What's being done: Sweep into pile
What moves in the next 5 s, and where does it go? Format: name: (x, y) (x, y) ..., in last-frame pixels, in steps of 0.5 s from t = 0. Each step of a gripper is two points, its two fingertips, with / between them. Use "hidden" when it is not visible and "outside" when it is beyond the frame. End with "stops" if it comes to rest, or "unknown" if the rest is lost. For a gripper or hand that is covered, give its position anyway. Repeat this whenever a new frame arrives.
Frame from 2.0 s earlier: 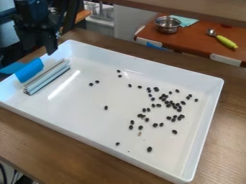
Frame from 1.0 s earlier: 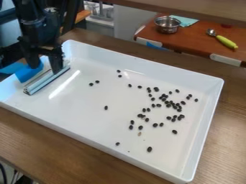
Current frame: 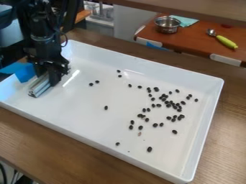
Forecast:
silver aluminum bar: (47, 80) (54, 83) (69, 83) (83, 85) (94, 87) (118, 93) (145, 102) (167, 108) (158, 79) (114, 68) (97, 88)
dark coffee beans: (157, 106) (157, 106) (157, 106) (157, 106) (158, 106) (160, 107) (164, 108) (176, 113) (179, 114) stops
black robot gripper: (42, 80)/(53, 85) (49, 82)/(61, 88) (65, 82)/(77, 88) (78, 84)/(91, 89) (90, 86)/(103, 90) (113, 92)/(127, 96) (138, 102)/(153, 107) (160, 109)/(176, 113) (152, 81)/(168, 84) (107, 71)/(123, 74) (90, 90)/(106, 94)

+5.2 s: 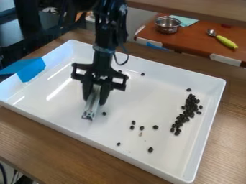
silver aluminum bar: (93, 99) (91, 109) (107, 116) (137, 120) (163, 119) (159, 103) (140, 103) (120, 108) (116, 119) (120, 128) (147, 135)
black robot gripper: (86, 101)/(102, 105) (84, 109)/(100, 113) (100, 116)/(116, 119) (129, 120)/(146, 122) (155, 121)/(172, 119) (149, 107)/(168, 104) (131, 106)/(149, 105) (112, 109)/(129, 111) (108, 119)/(125, 122) (111, 128)/(128, 132) (137, 134)/(156, 136)

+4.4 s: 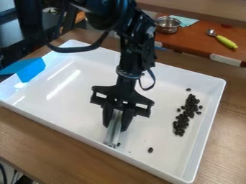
silver aluminum bar: (115, 127) (141, 133) (163, 129) (166, 102) (131, 74) (106, 71) (81, 69) (95, 71) (116, 76) (148, 85) (172, 92)
dark coffee beans: (183, 115) (184, 115) (185, 110) (186, 99) (186, 99) (186, 99) (186, 99) (186, 99) (186, 99) (187, 99) (190, 101)
white plastic tray: (119, 102) (119, 102) (118, 99) (117, 94) stops
black robot gripper: (106, 127)/(123, 131) (132, 133)/(150, 136) (153, 129)/(172, 129) (156, 104)/(174, 101) (123, 78)/(140, 76) (99, 73)/(114, 74) (76, 68)/(88, 72) (89, 71)/(101, 75) (109, 76)/(122, 80) (142, 85)/(155, 90) (165, 91)/(180, 96)

